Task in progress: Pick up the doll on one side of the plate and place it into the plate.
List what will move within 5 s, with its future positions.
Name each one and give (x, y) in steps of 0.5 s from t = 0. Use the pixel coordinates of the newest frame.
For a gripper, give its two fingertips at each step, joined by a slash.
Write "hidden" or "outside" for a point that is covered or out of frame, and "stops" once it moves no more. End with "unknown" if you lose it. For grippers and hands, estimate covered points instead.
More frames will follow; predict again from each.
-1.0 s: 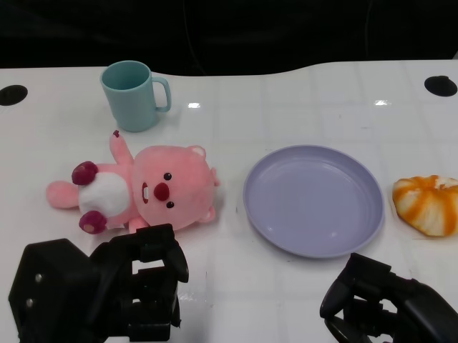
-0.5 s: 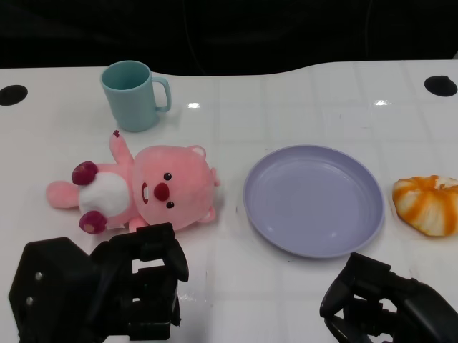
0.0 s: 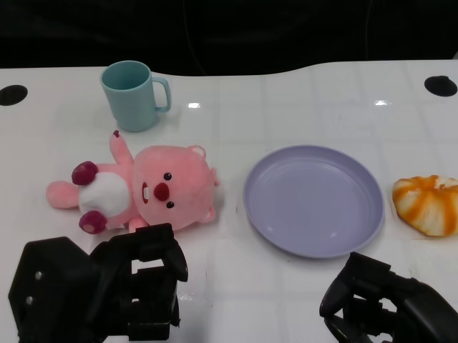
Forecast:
pink plush doll: (142, 189) (142, 189) (142, 189) (142, 189) (142, 189) (142, 189) (140, 184) (139, 181) (141, 187) (143, 181) (188, 178)
left gripper: (175, 286)/(185, 280) (174, 266)/(191, 253) (172, 248)/(180, 193) (157, 231)/(157, 144) (142, 223)/(142, 130) (135, 221)/(132, 143) (127, 215)/(127, 154) (125, 205)/(126, 161) (126, 206)/(128, 164) (129, 198)/(131, 155) (175, 194)/(177, 149)

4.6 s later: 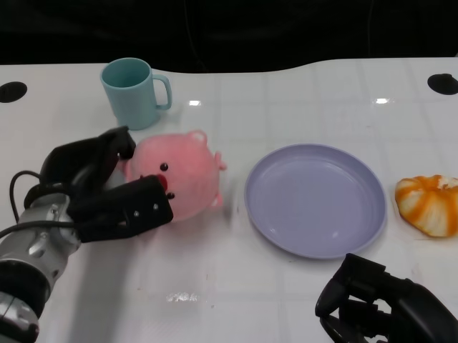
pink plush doll: (144, 179) (199, 178) (255, 177) (283, 179) (293, 182) (304, 185) (308, 186) stops
left gripper: (130, 196)/(132, 153) (186, 194)/(189, 148) (241, 192)/(246, 143) (267, 191)/(275, 134) (273, 191)/(285, 122) (278, 191)/(296, 110) (267, 199)/(288, 126) (245, 212)/(267, 162) (223, 225)/(247, 198) (202, 249)/(225, 238) (182, 280)/(201, 281)
right gripper: (321, 319)/(318, 314) (318, 324)/(314, 319) (314, 329)/(311, 324) (313, 332)/(309, 327) (313, 333)/(309, 328) (313, 335)/(309, 330) (314, 333)/(310, 328) (316, 331)/(312, 326) (318, 328)/(314, 323) (319, 325)/(315, 320) (320, 321)/(316, 316)

